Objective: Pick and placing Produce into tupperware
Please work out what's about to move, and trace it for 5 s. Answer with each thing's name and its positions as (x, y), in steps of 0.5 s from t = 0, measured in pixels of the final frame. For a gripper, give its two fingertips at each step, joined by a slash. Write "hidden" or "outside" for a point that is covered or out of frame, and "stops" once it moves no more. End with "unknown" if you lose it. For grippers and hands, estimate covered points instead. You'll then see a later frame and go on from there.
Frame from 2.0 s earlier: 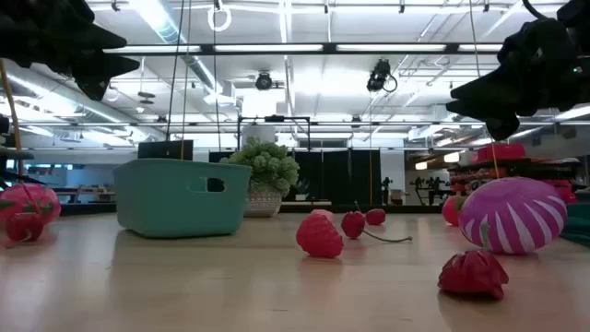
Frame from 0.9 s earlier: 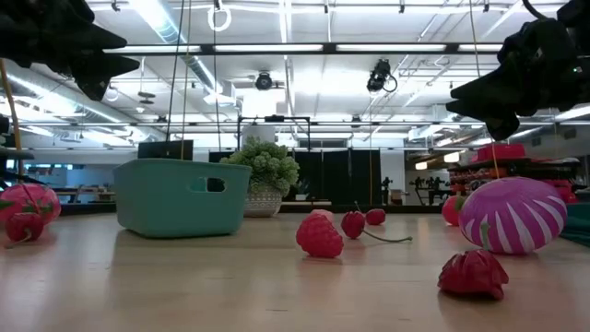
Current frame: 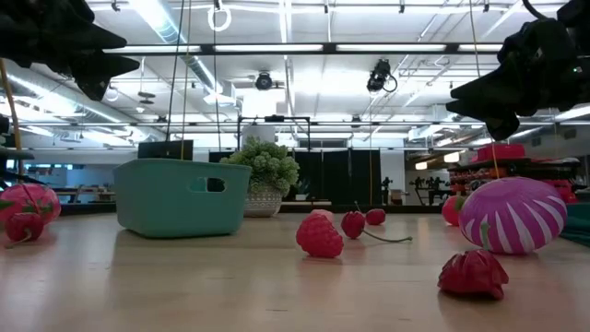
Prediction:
robot's left gripper: (136, 66)/(124, 46) (136, 66)/(124, 45) (137, 64)/(125, 42) (137, 67)/(124, 48) (137, 66)/(124, 49) (133, 78)/(122, 59) stops
robot's right gripper: (451, 94)/(447, 106) (451, 94)/(447, 107) (451, 94)/(447, 106) (451, 94)/(447, 107) (451, 94)/(447, 107) (451, 94)/(447, 106) (443, 81)/(443, 96) (456, 6)/(445, 30) (398, 13)/(402, 35) (364, 94)/(379, 106) (444, 159)/(466, 161)

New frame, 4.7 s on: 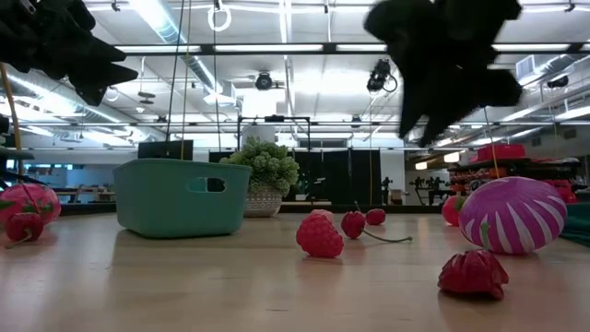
red strawberry: (457, 210) (457, 210) (457, 210) (457, 210) (453, 209) (384, 149) (260, 76) (183, 109) hidden hidden (159, 167)
robot's right gripper: (402, 141)/(421, 150) (451, 167)/(475, 167) (465, 193)/(490, 193) (470, 211)/(494, 212) (472, 210)/(479, 210) (380, 159)/(380, 159) (267, 42)/(267, 42) (187, 105)/(188, 105) (181, 171)/(182, 172) (190, 172)/(192, 173) (178, 155)/(179, 156)

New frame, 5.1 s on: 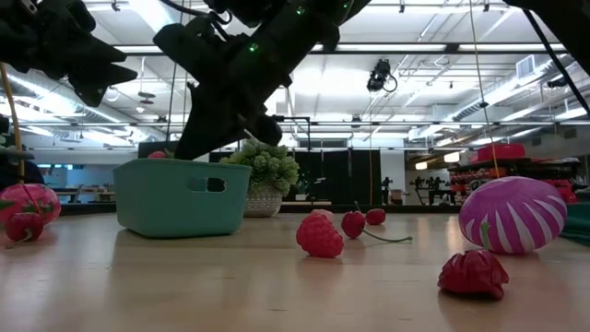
dark red cherry: (375, 217) (375, 217) (375, 217) (375, 217) (375, 217) (375, 217) (375, 217) (346, 199) (310, 178) (274, 156) (214, 113)
robot's right gripper: (178, 156)/(181, 157) (177, 155)/(186, 159) (251, 160)/(259, 162) (323, 145)/(331, 144) (327, 160)/(338, 158) (363, 192)/(380, 185) (344, 211)/(363, 204) (354, 220)/(370, 213) (340, 215)/(341, 215) (251, 144)/(251, 144) (176, 81)/(177, 82)

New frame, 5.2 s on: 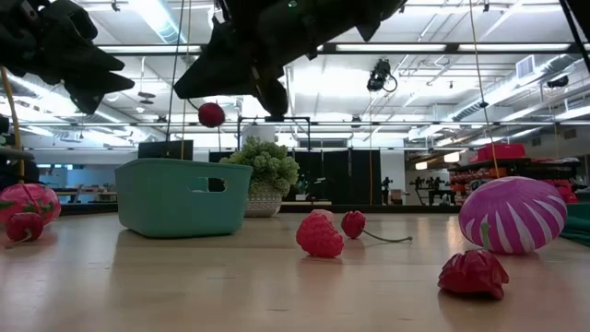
dark red cherry: (211, 114) (216, 142) (214, 185) hidden hidden hidden hidden hidden hidden hidden hidden
robot's left gripper: (131, 85)/(121, 69) (131, 85)/(121, 68) (131, 85)/(122, 68) (130, 93)/(121, 75) (134, 156)/(131, 147) (137, 177)/(134, 174) (146, 189)/(146, 187) (145, 204)/(146, 208) (152, 212)/(154, 217) (157, 214)/(160, 218) (160, 215)/(162, 216)
robot's right gripper: (176, 87)/(177, 88) (181, 116)/(181, 117) (178, 175)/(179, 176) (177, 171)/(184, 176) (176, 120)/(185, 128) (179, 80)/(188, 90) stops

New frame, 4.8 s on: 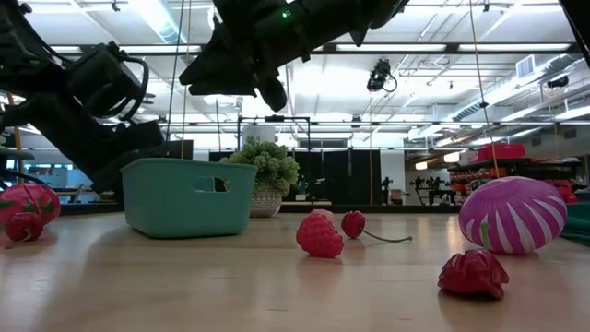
robot's left gripper: (158, 215)/(161, 217) (164, 210)/(166, 210) (174, 183)/(176, 183) (187, 147)/(186, 143) (164, 157)/(158, 152) (170, 196)/(162, 193) (216, 151)/(210, 143) (211, 118)/(202, 113) (168, 35)/(165, 28) (117, 60)/(110, 47) (114, 87)/(101, 71)
robot's right gripper: (181, 78)/(190, 87) (181, 78)/(190, 87) (183, 81)/(191, 91) (189, 85)/(197, 93) (192, 91)/(201, 98) (192, 91)/(201, 98) (205, 83)/(213, 92) (284, 163)/(294, 166) (301, 189)/(319, 191) (306, 199)/(325, 200) (312, 226)/(332, 227)

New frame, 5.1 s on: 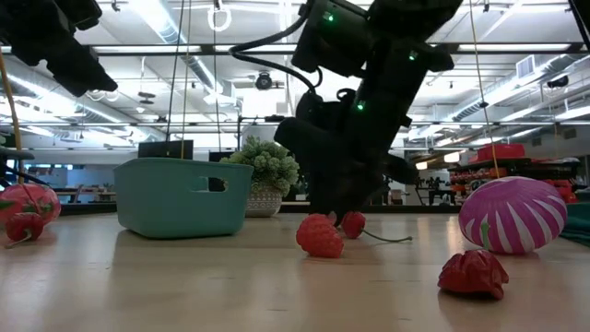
pale pink berry: (324, 219) (321, 218) (270, 145) (209, 81) hidden hidden hidden hidden hidden hidden hidden
robot's left gripper: (114, 87)/(100, 72) (114, 86)/(100, 71) (114, 86)/(100, 72) (116, 82)/(102, 67) (124, 66)/(109, 50) (125, 66)/(110, 49) (122, 71)/(108, 52) (30, 125)/outside (14, 179)/outside (47, 198)/outside (60, 223)/(8, 235)
robot's right gripper: (314, 229)/(333, 229) (310, 226)/(324, 226) (257, 147)/(266, 150) (196, 76)/(205, 84) (177, 141)/(187, 149) (181, 152)/(198, 162) (179, 119)/(197, 133) (178, 80)/(196, 99) stops

